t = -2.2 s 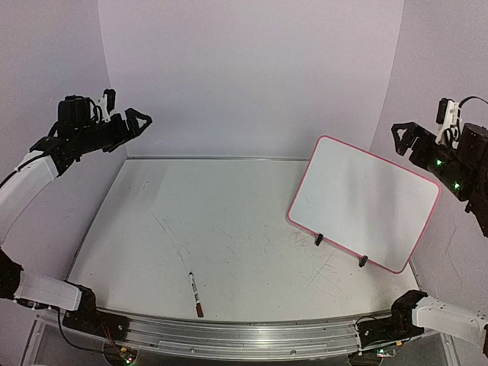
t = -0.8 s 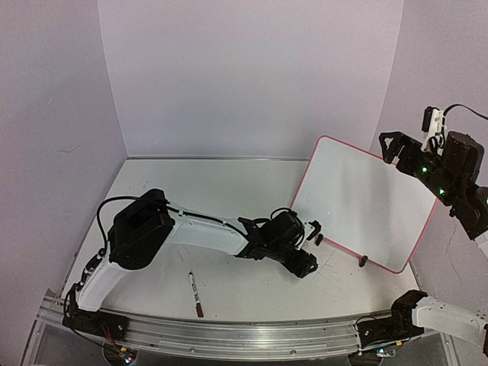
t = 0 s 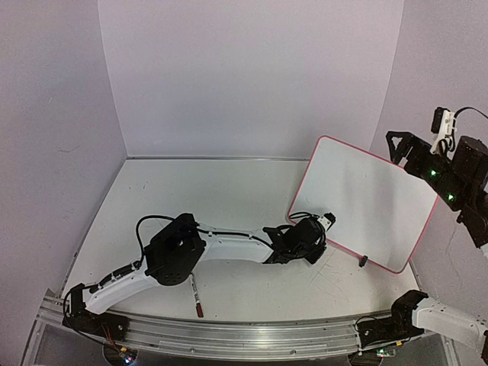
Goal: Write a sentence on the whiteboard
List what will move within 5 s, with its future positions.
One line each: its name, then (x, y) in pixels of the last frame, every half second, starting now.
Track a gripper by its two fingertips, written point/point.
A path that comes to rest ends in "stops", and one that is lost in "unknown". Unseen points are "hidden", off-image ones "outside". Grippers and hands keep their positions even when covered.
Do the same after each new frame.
pink-framed whiteboard: (363, 203) (364, 203) (346, 201) (282, 181) (266, 181) (248, 181) stops
white marker pen: (195, 294) (195, 294) (195, 294) (195, 294) (195, 294) (195, 294) (195, 294) (195, 294) (195, 294) (200, 294) (213, 294)
red marker cap: (199, 310) (199, 310) (199, 310) (199, 310) (199, 310) (199, 310) (199, 310) (199, 310) (199, 310) (203, 310) (216, 310)
left gripper: (317, 241)/(324, 244) (317, 240)/(322, 242) (300, 238)/(305, 240) (245, 224)/(249, 226) (234, 229)/(239, 230) (223, 234)/(228, 234) (226, 236)/(233, 236) (207, 252)/(219, 253) (182, 277)/(196, 278) (189, 273)/(200, 274) (201, 249)/(210, 252)
right gripper: (389, 132)/(387, 136) (379, 135)/(377, 139) (371, 138)/(368, 142) (322, 169)/(320, 172) (302, 198)/(301, 203) (281, 230)/(280, 235) (277, 229)/(278, 233) (274, 226)/(274, 230) (280, 213)/(280, 217) (293, 201)/(293, 206) (281, 209)/(280, 213)

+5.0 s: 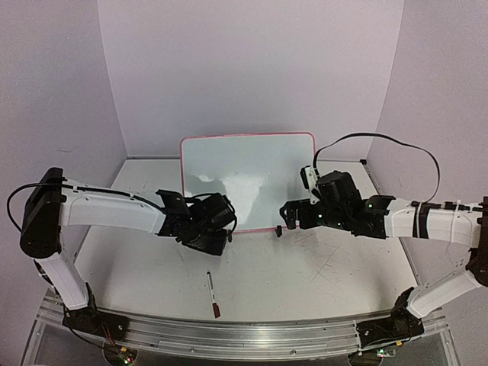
white marker pen: (213, 294) (213, 294) (212, 294) (213, 286) (233, 249) (261, 213) (266, 215) (274, 201) (282, 174) (279, 171) (276, 175)
red marker cap: (216, 310) (216, 310) (215, 311) (214, 303) (229, 267) (254, 233) (257, 235) (262, 221) (264, 193) (260, 189) (256, 193)
left gripper: (201, 249)/(210, 252) (195, 267)/(206, 267) (200, 284)/(212, 283) (210, 275)/(215, 275) (234, 235)/(237, 238) (267, 197)/(266, 202) (271, 199)/(269, 204) (268, 190)/(267, 196) (264, 186)/(264, 191) (264, 191)/(264, 197) (260, 194)/(259, 199)
right gripper: (281, 209)/(280, 213) (274, 208)/(274, 212) (284, 210)/(284, 214) (286, 215)/(286, 219) (278, 224)/(278, 228) (260, 227)/(261, 231) (257, 216)/(258, 220) (266, 199)/(266, 203) (273, 170)/(272, 174) (268, 169)/(267, 173) (262, 177)/(262, 181)

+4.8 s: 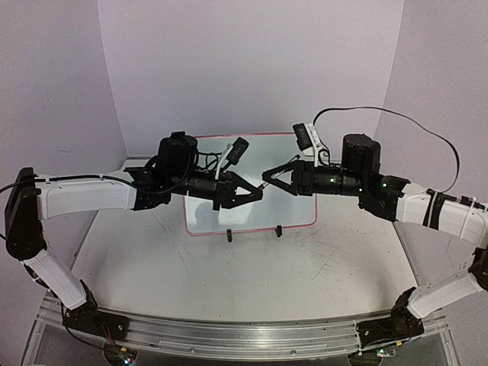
white marker pen: (278, 173) (274, 178) (287, 173) (307, 163) (325, 154) (323, 160) (326, 161) (337, 160) (349, 157) (352, 160) (339, 170)
red marker cap: (258, 191) (254, 197) hidden hidden hidden hidden (148, 240) stops
left gripper: (262, 192)/(261, 197) (258, 198)/(256, 203) (227, 199)/(227, 203) (183, 199)/(185, 200) (141, 201)/(145, 201) (136, 237)/(142, 236) (146, 235)/(156, 234) (227, 235)/(233, 238) (234, 235)/(240, 235) (241, 223)/(244, 223) (234, 183)/(234, 186)
right gripper: (263, 174)/(263, 178) (260, 183)/(260, 187) (273, 177)/(273, 181) (295, 164)/(294, 168) (315, 153)/(313, 157) (313, 158)/(312, 162) (316, 159)/(315, 163) (327, 158)/(325, 162) (339, 155)/(337, 159) (341, 157)/(340, 161) (327, 167)/(325, 171)

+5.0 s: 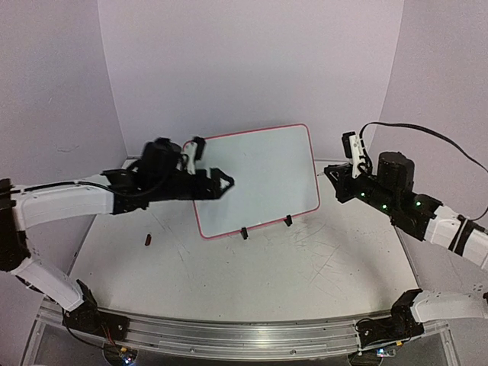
white marker pen: (338, 171) (294, 158) (281, 148) (272, 143) (255, 140) (221, 144) (210, 148) (215, 144) (217, 145) (216, 145) (212, 147)
left gripper: (233, 180)/(233, 184) (169, 152)/(169, 156) (185, 175)/(185, 179) (195, 185)/(195, 189) (198, 185)/(198, 189) (199, 186)/(199, 190) stops
right gripper: (326, 168)/(324, 172) (283, 157)/(282, 161) (269, 147)/(268, 151) (261, 143)/(260, 147) (243, 141)/(243, 145) (210, 146)/(209, 149) (198, 148)/(197, 152) (202, 145)/(202, 149) (204, 145)/(204, 149) (203, 145)/(203, 149) (199, 147)/(199, 151)

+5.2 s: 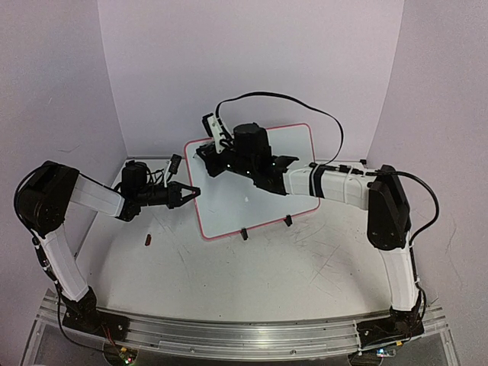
white marker pen: (210, 148) (214, 152) (218, 155) (222, 146) (221, 138) (222, 138) (220, 142) (220, 157) (220, 155) (224, 149) (230, 154)
right gripper: (197, 149)/(197, 153) (201, 153)/(201, 157) (205, 157)/(205, 161) (210, 146)/(210, 149) (210, 138)/(209, 142) (210, 137)/(210, 141) (209, 142)/(208, 145) (207, 158)/(207, 162) (208, 156)/(207, 159) (212, 149)/(211, 153) (217, 154)/(217, 158)

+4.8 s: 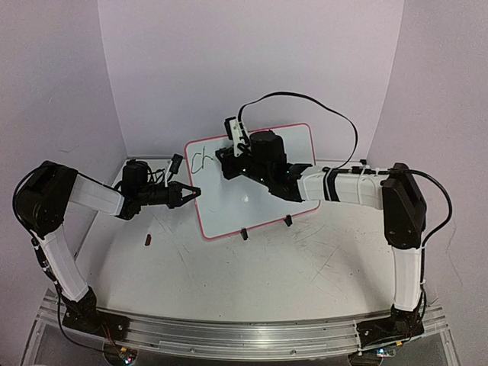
white marker pen: (229, 151) (231, 155) (234, 138) (234, 146) (233, 150) (233, 152) (234, 150) (237, 148) (238, 144) (234, 146) (233, 156)
right gripper: (217, 151)/(216, 155) (219, 156)/(218, 159) (222, 137)/(221, 141) (223, 145)/(222, 149) (222, 150)/(221, 154) (221, 152)/(220, 156) (222, 149)/(221, 153) (225, 147)/(224, 151) (225, 143)/(225, 147) (223, 146)/(222, 149) (221, 156)/(221, 160)

